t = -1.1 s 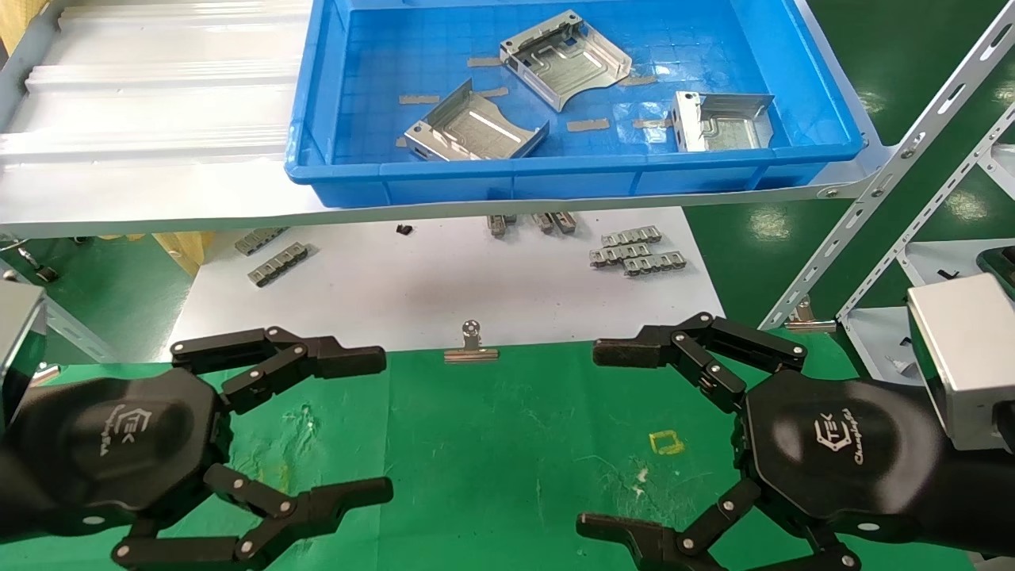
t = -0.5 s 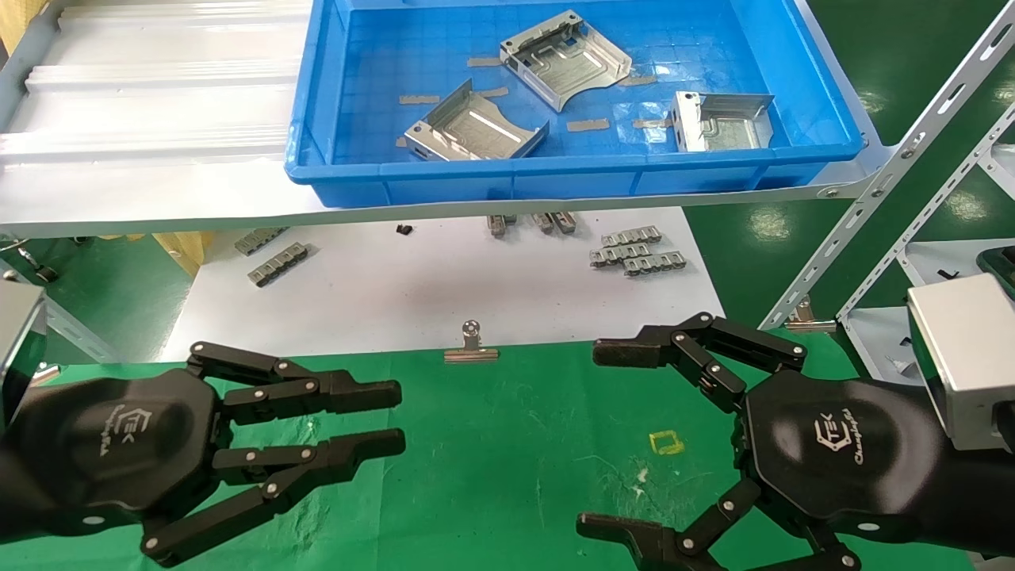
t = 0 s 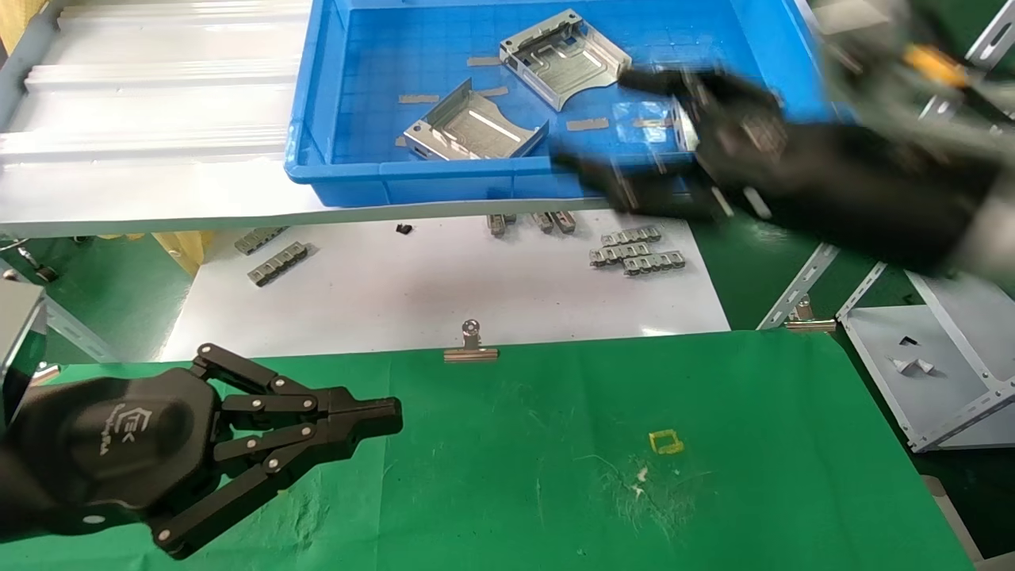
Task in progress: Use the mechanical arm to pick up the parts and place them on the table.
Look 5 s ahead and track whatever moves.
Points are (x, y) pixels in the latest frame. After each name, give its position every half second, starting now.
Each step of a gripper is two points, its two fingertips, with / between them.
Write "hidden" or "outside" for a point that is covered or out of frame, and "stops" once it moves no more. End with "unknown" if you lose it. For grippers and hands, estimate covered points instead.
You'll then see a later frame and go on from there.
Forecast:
silver sheet-metal bracket: (565, 60) (565, 60) (565, 60) (566, 58) (568, 55) (579, 89) (595, 148) (611, 207) (634, 289) (659, 377) (676, 444)
left gripper: (400, 408)/(401, 424) (400, 408)/(401, 424) (400, 408)/(401, 424) (400, 408)/(401, 424) (400, 408)/(401, 424) (397, 398)/(400, 436) (392, 381)/(397, 458) (388, 365)/(394, 479) (382, 357)/(387, 493) (375, 351)/(380, 504) (370, 346)/(374, 512)
right gripper: (620, 78)/(552, 154) (579, 72)/(532, 121) (538, 66)/(512, 89) (522, 62)/(508, 72) (523, 60)/(515, 66) (536, 105)/(531, 111) (557, 183)/(554, 189) (578, 260)/(577, 268) (608, 343)/(608, 350) (641, 428)/(641, 433) (665, 491)/(665, 496)

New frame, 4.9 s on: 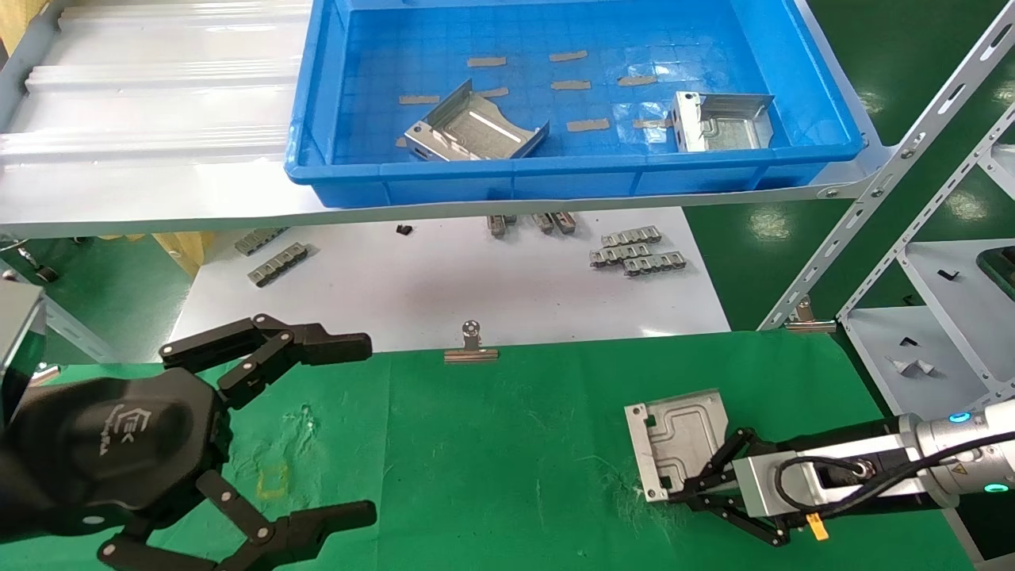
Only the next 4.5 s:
right gripper: (668, 495)/(668, 500) (657, 479)/(657, 486) (657, 467)/(658, 488) (651, 414)/(659, 476) (653, 380)/(670, 468) (638, 362)/(649, 463) (612, 354)/(606, 459) (596, 351)/(580, 471) (595, 355)/(580, 508) (595, 360)/(580, 544)

